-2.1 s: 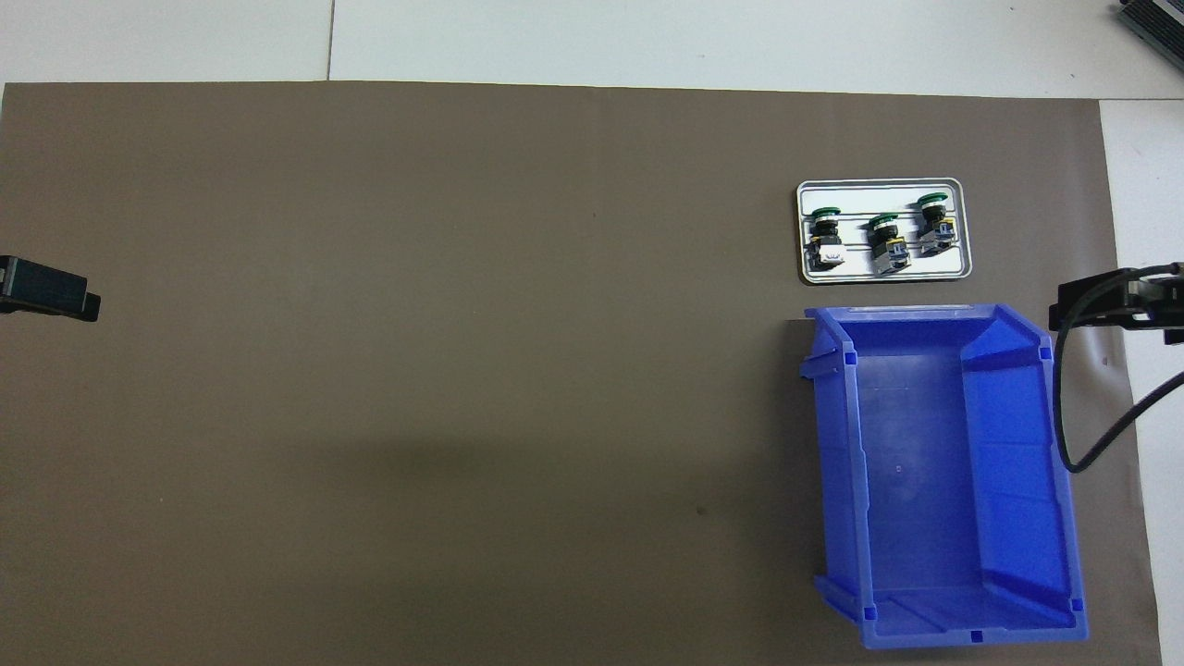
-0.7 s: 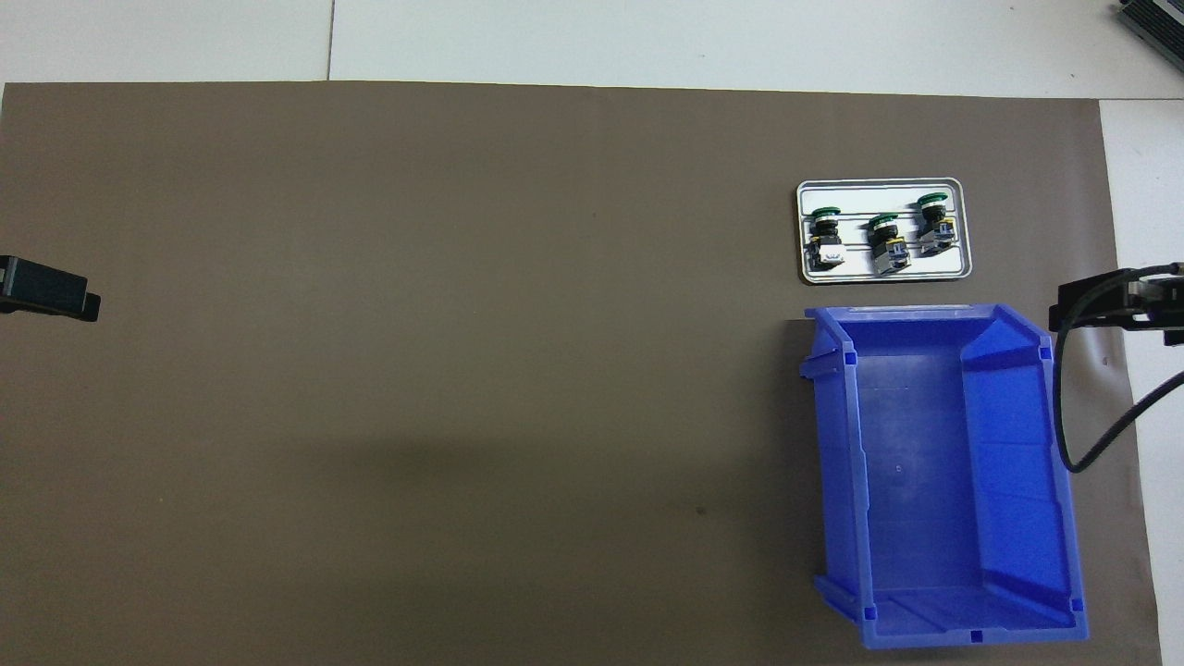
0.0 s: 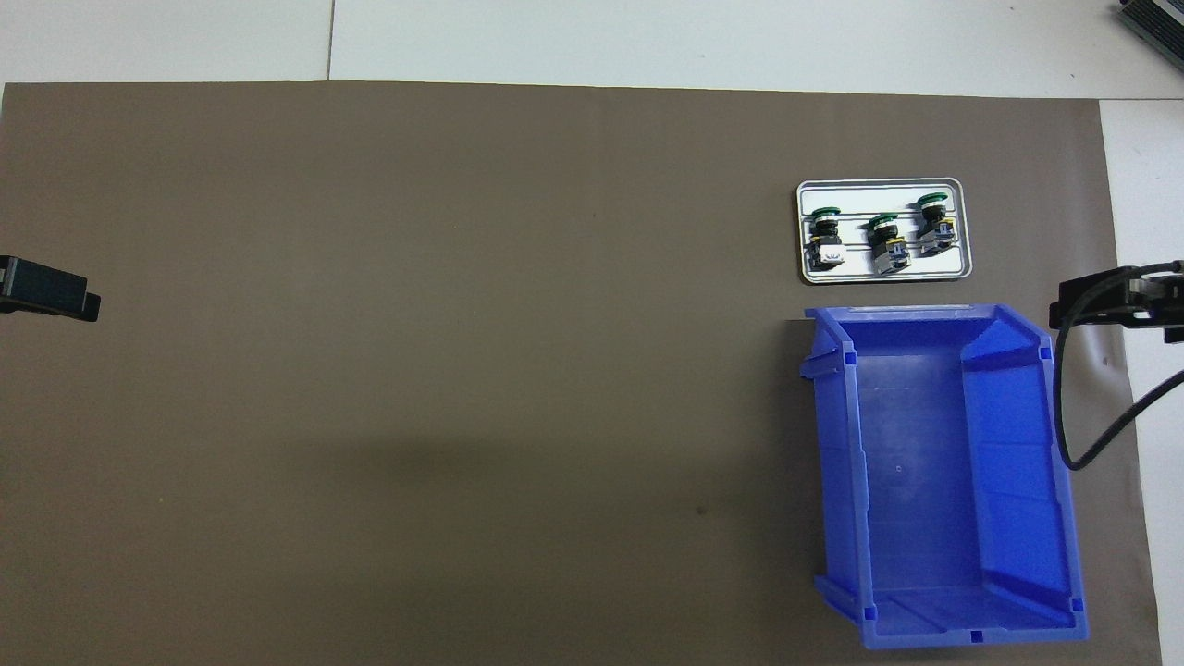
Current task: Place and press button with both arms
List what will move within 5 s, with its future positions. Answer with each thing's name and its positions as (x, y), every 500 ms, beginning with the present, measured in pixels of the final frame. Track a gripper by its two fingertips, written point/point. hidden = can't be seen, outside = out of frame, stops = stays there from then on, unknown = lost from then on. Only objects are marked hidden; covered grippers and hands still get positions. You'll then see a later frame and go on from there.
robot's right gripper: (1169, 329)/(1061, 316) (1110, 270)/(1015, 263) (995, 201)/(920, 207) (943, 225)/(878, 236) (924, 241)/(864, 251) (910, 240)/(864, 247) (897, 232)/(876, 235) (903, 183)/(878, 181) (820, 195)/(797, 182) (657, 253)/(643, 230) (561, 347)/(556, 323)

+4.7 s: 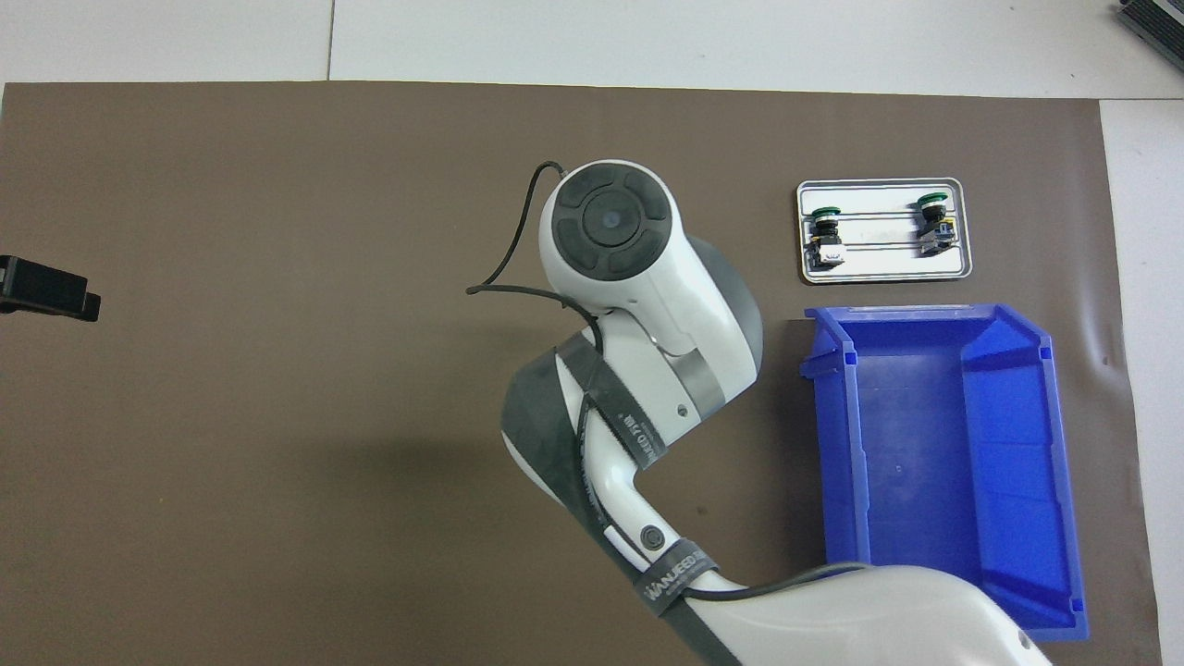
robot's right gripper: (600, 296)/(592, 271) (561, 362)/(557, 339) (575, 383)/(571, 361) (578, 393)/(575, 360) (595, 382)/(584, 314) (716, 303)/(688, 228) (911, 270)/(850, 204) (1085, 284)/(995, 231) outside/(1098, 271) outside/(1090, 287) outside/(1081, 289)

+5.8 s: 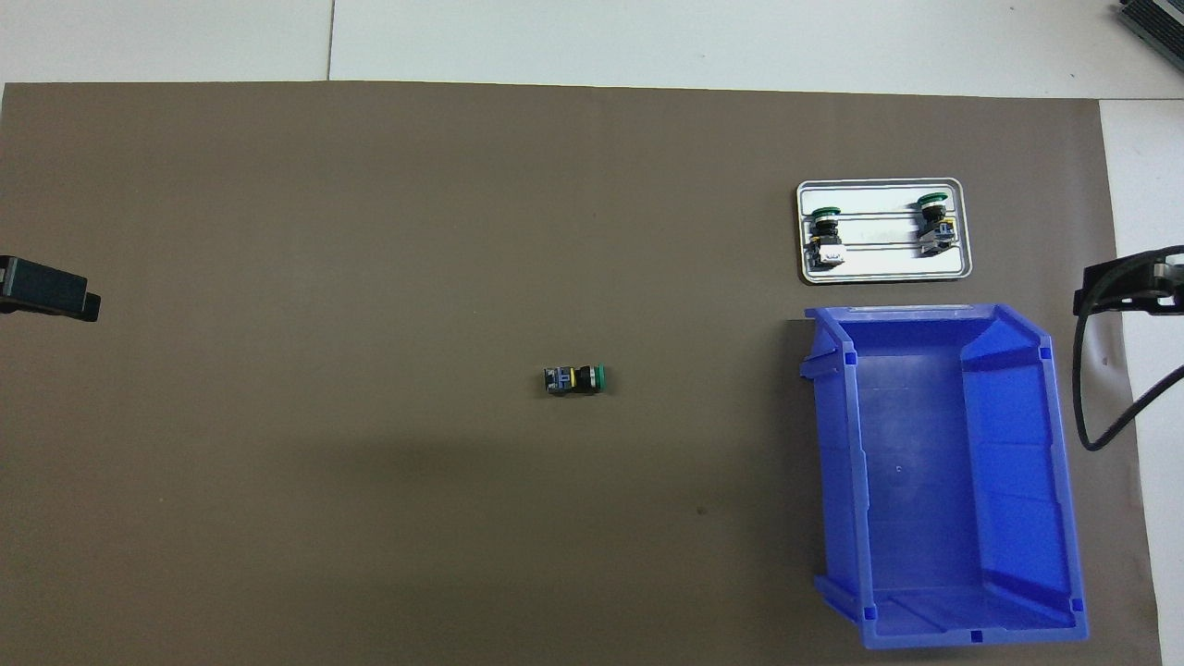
robot's left gripper: (83, 307)/outside (83, 307)/outside (83, 307)/outside (110, 325)/(2, 318) (329, 345)/(251, 286) (415, 419)/(376, 339) (478, 447)/(462, 373) (544, 426)/(531, 360) (616, 411)/(600, 351) stops
robot's right gripper: outside/(1086, 304) outside/(1088, 334) stops

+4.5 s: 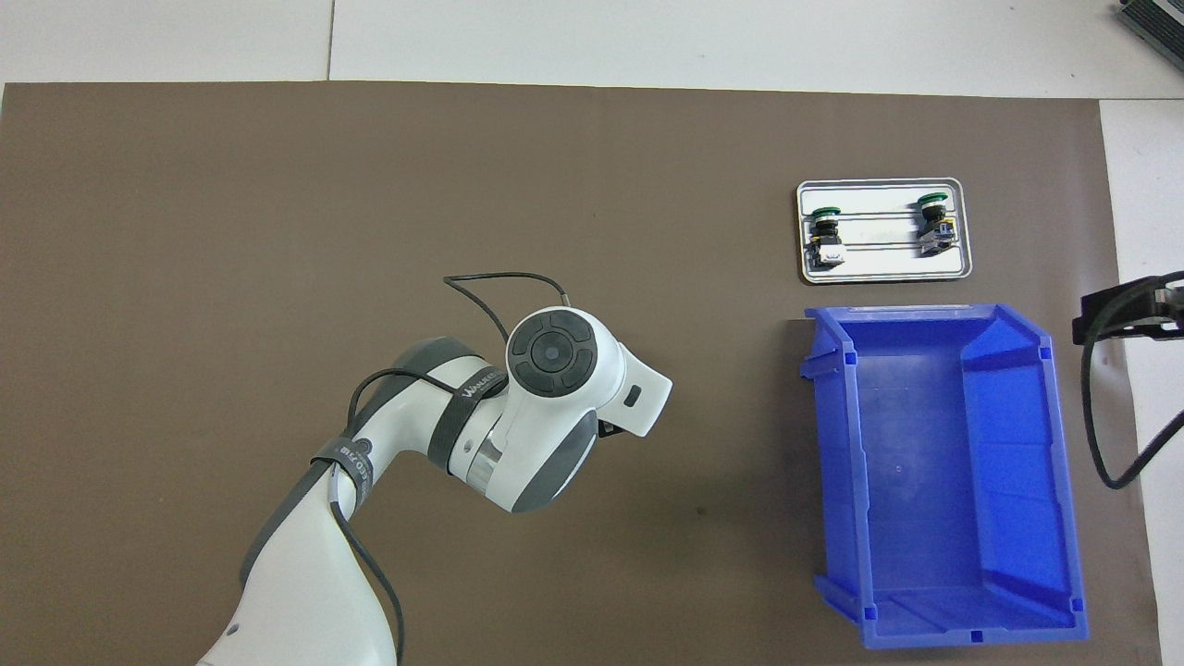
green push button: hidden hidden hidden hidden hidden (543, 335) (536, 318) (511, 300) (505, 294) (476, 287) (454, 300)
robot's left gripper: (613, 406)/(596, 349) (611, 403)/(594, 348) (613, 392)/(605, 370) (593, 366)/(592, 362) (587, 349)/(585, 346) (581, 318)/(578, 316) (562, 296)/(559, 295) (521, 274)/(519, 275) (508, 254)/(508, 256) (470, 250)/(471, 252) (442, 263)/(443, 265)

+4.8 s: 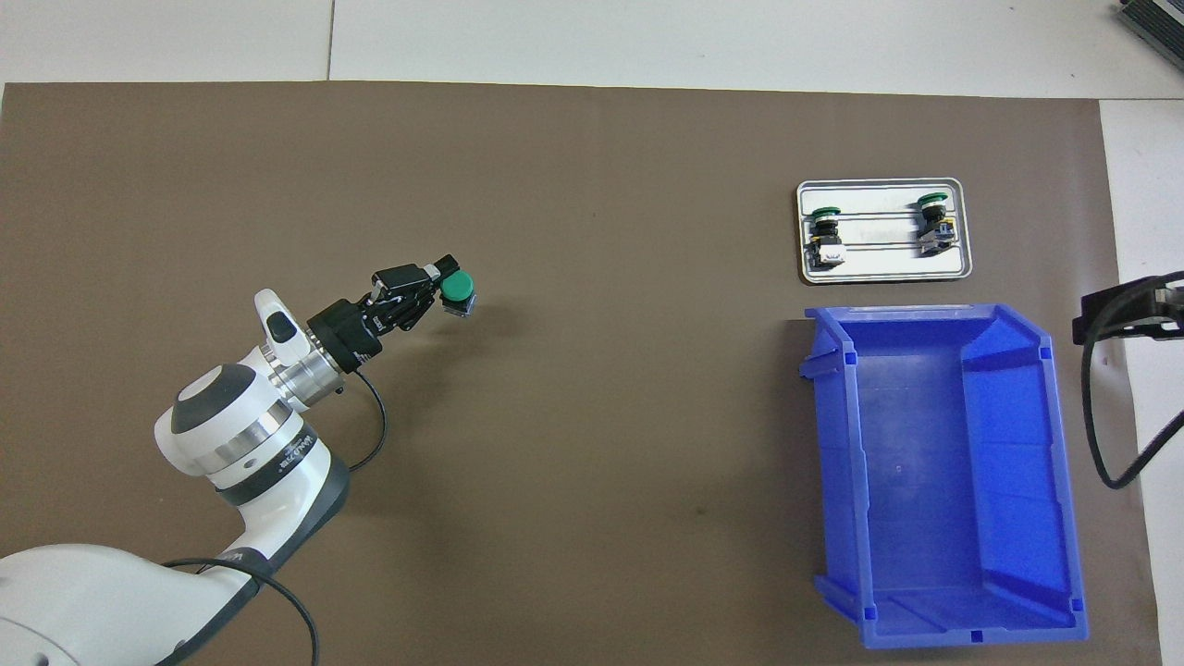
green push button: (457, 292) (450, 312) (442, 314) stops
robot's left gripper: (450, 257)/(450, 259) (440, 278)/(441, 280) (431, 276)/(433, 283) (407, 261)/(411, 279) (405, 252)/(399, 268) (407, 254)/(406, 254) (394, 263)/(393, 263) (386, 270)/(385, 270) (412, 288)/(411, 287) (427, 302)/(426, 301) (422, 303)/(422, 302)

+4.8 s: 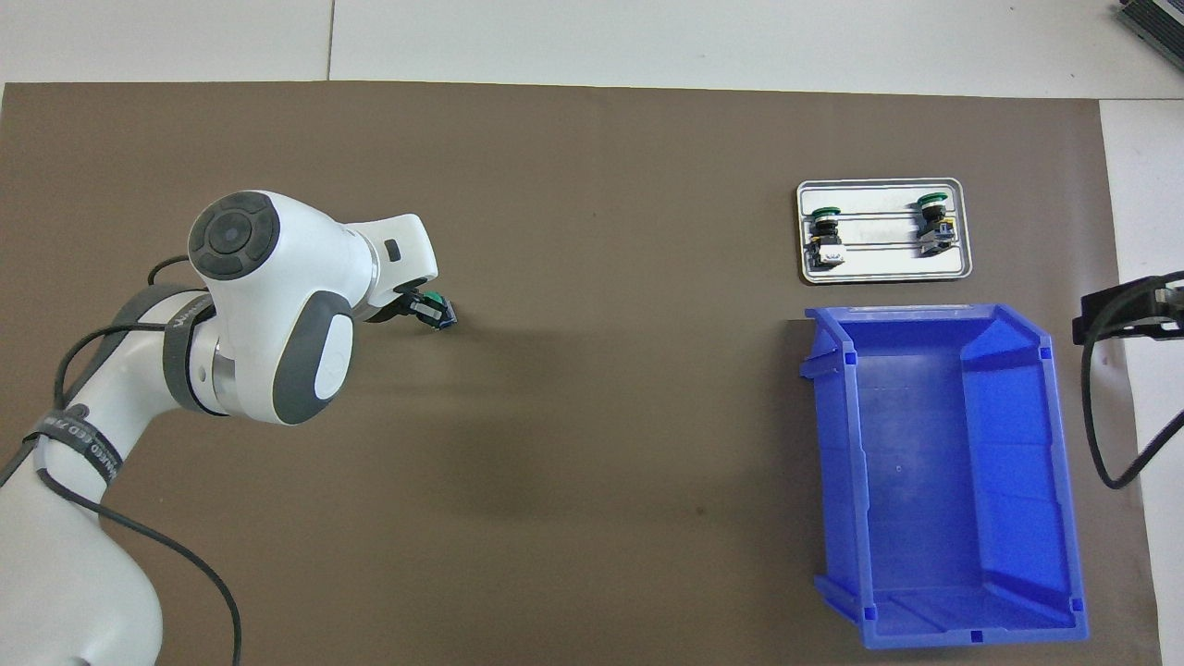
robot's left gripper: (422, 303)/(422, 302) (422, 303)/(421, 303) (384, 284)/(377, 282) (242, 271)/(173, 263) (130, 293)/(35, 285) (64, 309)/outside (76, 310)/outside (92, 319)/outside (98, 302)/outside (98, 294)/outside (87, 295)/outside
robot's right gripper: outside/(1085, 332) outside/(1085, 332) outside/(1085, 332) outside/(1085, 332) outside/(1085, 332) outside/(1087, 304) (1181, 306)/(1068, 298) (1056, 291)/(951, 279) (726, 282)/(647, 267) (548, 305)/(470, 295) (467, 294)/(394, 301)

